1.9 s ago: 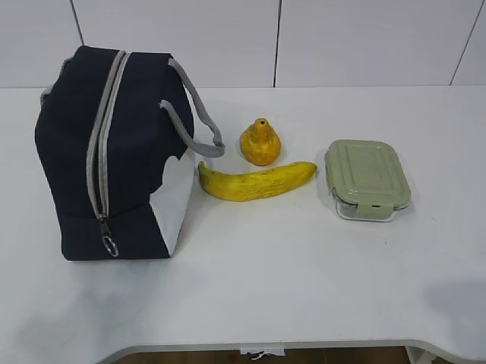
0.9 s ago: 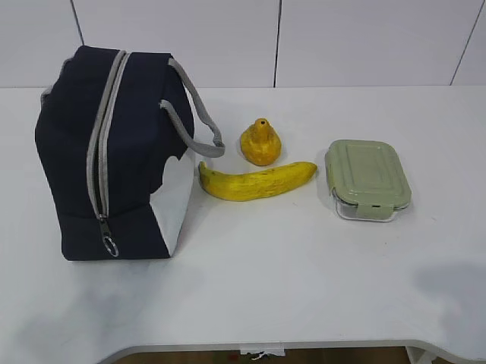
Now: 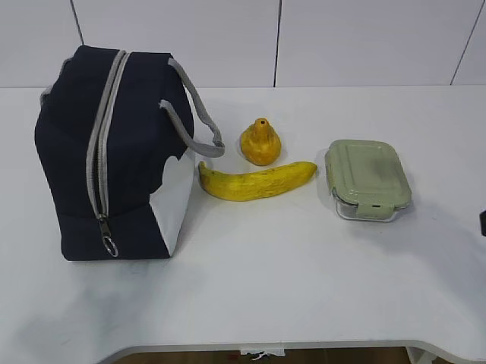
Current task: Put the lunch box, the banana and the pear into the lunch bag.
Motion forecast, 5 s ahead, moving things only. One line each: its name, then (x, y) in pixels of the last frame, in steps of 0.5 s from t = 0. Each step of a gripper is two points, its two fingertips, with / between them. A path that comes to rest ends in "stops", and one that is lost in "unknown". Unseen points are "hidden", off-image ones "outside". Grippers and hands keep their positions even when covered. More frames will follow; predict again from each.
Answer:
robot's right gripper: (484, 227)/outside (457, 186)/(482, 195) (481, 168)/outside (473, 161)/(484, 177) (456, 154)/(473, 183) (427, 164)/(442, 191) (395, 159)/(410, 183) (375, 163)/(390, 185) (377, 171)/(393, 192) (378, 170)/(391, 189) (378, 171)/(389, 186)

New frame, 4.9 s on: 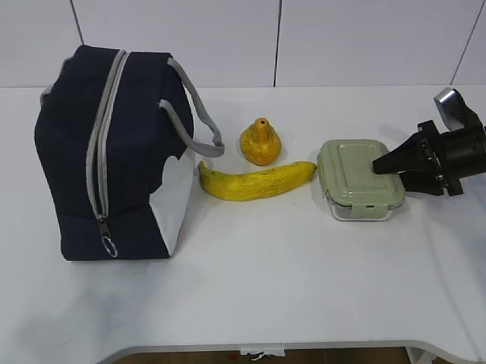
clear lunch box with green lid: (361, 179) (364, 172) (368, 164) (374, 147) (329, 92) (268, 51) (197, 37) (145, 36) (118, 62) (121, 92) (124, 122)
robot's left gripper: outside outside outside outside outside outside (20, 122)/(43, 114) (52, 118)/(53, 118) (52, 120)/(52, 119) (50, 125)/(50, 125) (55, 121)/(56, 121)
robot's right gripper: (379, 171)/(389, 186) (379, 171)/(389, 185) (378, 168)/(388, 186) (393, 132)/(405, 151) (368, 82)/(379, 103) (287, 21)/(301, 45) (216, 13)/(234, 38) (175, 2)/(194, 29) (145, 54)/(165, 78) (174, 73)/(194, 91) (134, 99)/(155, 117)

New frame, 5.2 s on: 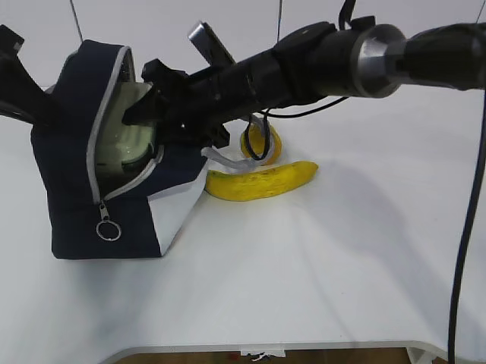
clear lunch box with green lid: (125, 133) (124, 152) (123, 163) (120, 167) (116, 171) (113, 173) (111, 174) stops
robot's left gripper: (56, 121)/(56, 121) (48, 127)/(48, 127) (48, 128)/(48, 128) (46, 130)/(47, 130) (45, 132)/(45, 132) (43, 133)/(44, 133) (37, 137)/(37, 137) (32, 139)/(33, 139) stops
robot's right gripper: (134, 115)/(154, 131) (140, 146)/(158, 162) (142, 153)/(160, 169) (144, 148)/(167, 169) (142, 116)/(170, 131) (176, 115)/(205, 116) (244, 124)/(269, 111) (263, 133)/(278, 112) (262, 163)/(266, 140) (262, 180)/(263, 157) (262, 195)/(262, 172)

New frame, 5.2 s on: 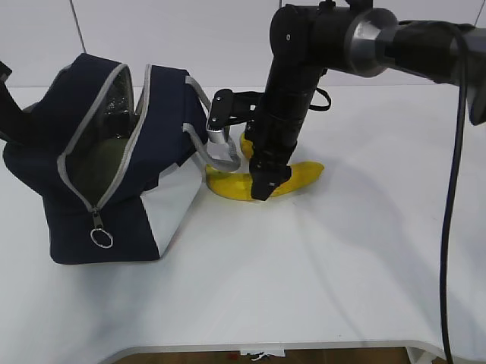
yellow banana: (264, 184) (261, 179) (260, 179) (261, 180) (261, 181) (261, 182) (268, 184) (274, 186) (274, 167) (271, 142) (297, 93)
robot's right gripper: (262, 196)/(262, 173) (256, 188)/(257, 165) (255, 185)/(256, 162) (255, 191)/(256, 169) (250, 191)/(257, 170) (244, 191)/(254, 172) (254, 186)/(260, 173) (254, 184)/(261, 174) (245, 164)/(255, 156) (246, 129)/(256, 121) (282, 80)/(294, 69)

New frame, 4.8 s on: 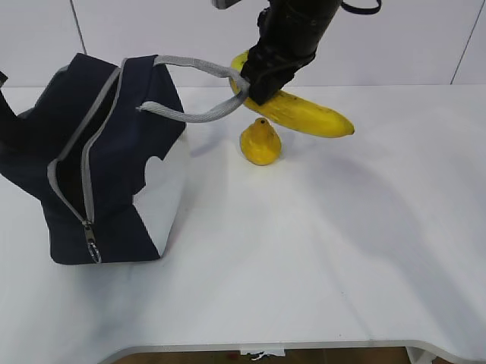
yellow banana: (289, 107) (308, 72) (164, 38) (96, 35) (86, 59) (101, 101) (116, 135) (117, 140) stops
robot's left gripper: (23, 146)/(23, 146) (23, 146)/(23, 146) (31, 141)/(31, 141) (31, 141)/(31, 141) (31, 140)/(31, 140) (32, 137)/(32, 137) (32, 136)/(32, 136) (32, 136)/(32, 136) (32, 136)/(32, 136) (32, 137)/(32, 137) (31, 140)/(31, 140)
robot's right gripper: (262, 98)/(273, 88) (279, 56)/(293, 47) outside outside (93, 5)/(107, 22) (98, 67)/(113, 78) (107, 88)/(129, 100) (135, 78)/(165, 89) (220, 79)/(252, 75) (244, 99)/(274, 93) (258, 112)/(286, 107)

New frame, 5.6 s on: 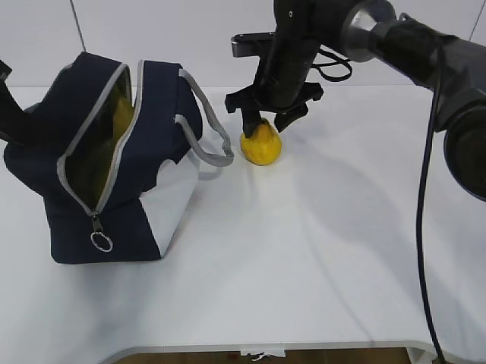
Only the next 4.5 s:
yellow pear: (260, 143) (261, 140) (257, 116) (227, 66) (192, 88) (156, 109) (135, 122) hidden hidden hidden
robot's left gripper: (31, 140)/(31, 140) (31, 140)/(31, 140) (31, 140)/(31, 140) (36, 138)/(36, 138) (43, 134)/(43, 134) (43, 134)/(43, 134) (44, 133)/(44, 133) (44, 133)/(44, 133) (44, 132)/(44, 132) (77, 104)/(78, 104)
robot's right gripper: (253, 132)/(280, 128) (261, 131)/(274, 129) (265, 104)/(278, 102) (220, 38)/(234, 41) (161, 17)/(176, 26) (143, 72)/(157, 78) (140, 81)/(171, 92) (169, 67)/(203, 74) (172, 107)/(203, 113) (194, 102)/(194, 102)

